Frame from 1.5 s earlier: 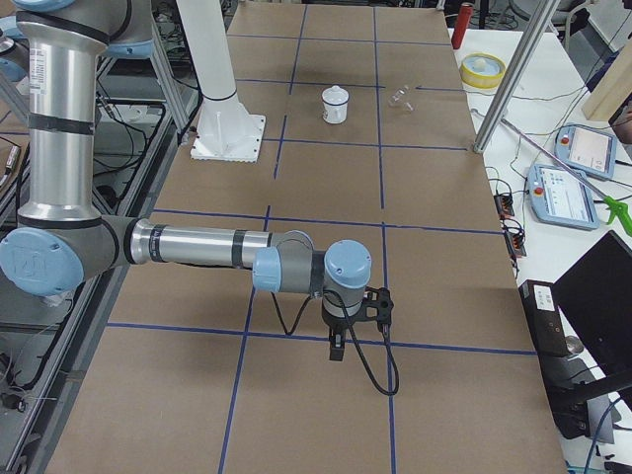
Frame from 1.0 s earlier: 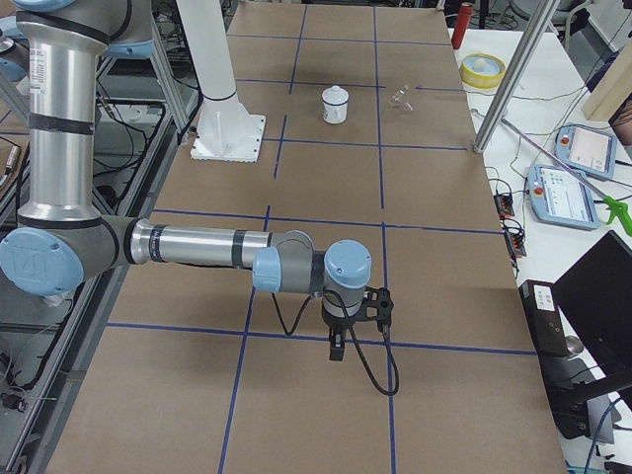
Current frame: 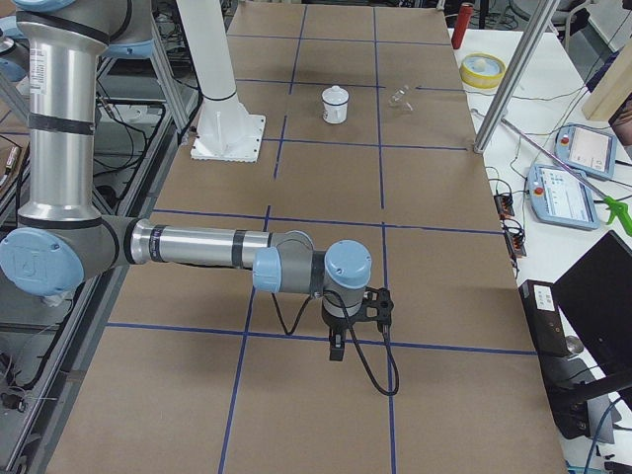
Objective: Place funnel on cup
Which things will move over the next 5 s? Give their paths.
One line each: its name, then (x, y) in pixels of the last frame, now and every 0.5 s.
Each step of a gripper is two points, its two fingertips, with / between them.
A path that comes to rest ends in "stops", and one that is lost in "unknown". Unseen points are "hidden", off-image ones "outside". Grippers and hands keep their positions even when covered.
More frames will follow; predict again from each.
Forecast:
white lid with knob: (335, 94) (335, 94) (335, 94) (335, 94) (335, 94) (335, 94) (335, 94) (337, 88) (344, 71) (346, 61) (340, 68)
robot's left gripper: outside/(356, 1) (367, 8)/(372, 14) (363, 31)/(371, 38) (346, 59)/(355, 69) (329, 76)/(339, 86) (328, 83)/(338, 94) (328, 87)/(336, 97) (330, 91)/(334, 95) (340, 73)/(345, 76) (339, 53)/(343, 56) (335, 68)/(339, 71)

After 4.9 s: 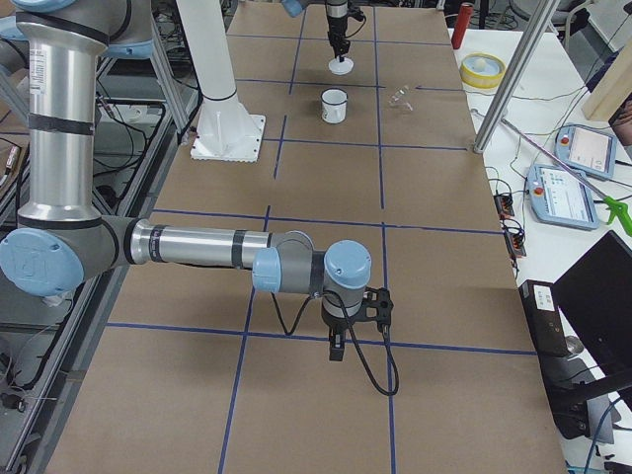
white lid with knob: (341, 65) (337, 75) (334, 86) (332, 91) stops
clear glass funnel: (400, 98) (400, 98) (400, 98) (400, 98) (400, 98) (400, 98) (400, 98) (401, 98) (405, 95) (403, 87) (387, 72)
robot's left gripper: (335, 62)/(339, 65) (329, 83)/(334, 87) (325, 82)/(334, 90) (355, 72)/(370, 75) (383, 76)/(400, 68) (393, 82)/(409, 72) (398, 90)/(413, 80) (403, 92)/(413, 85) (408, 90)/(409, 90) (413, 79)/(413, 79) (398, 64)/(398, 64)

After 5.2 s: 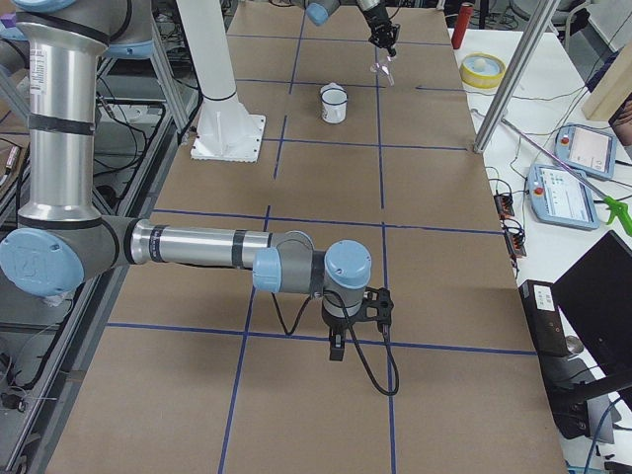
clear glass funnel: (382, 67) (360, 70) (338, 74) (334, 82) (330, 89) (333, 95) stops
robot's left gripper: (391, 60)/(391, 60) (366, 67)/(367, 67) (350, 77)/(351, 77) (346, 87)/(347, 87) (341, 95)/(341, 96) (342, 100)/(343, 100) (339, 95)/(348, 102) (357, 63)/(368, 75) (374, 29)/(379, 40) outside/(364, 6) outside

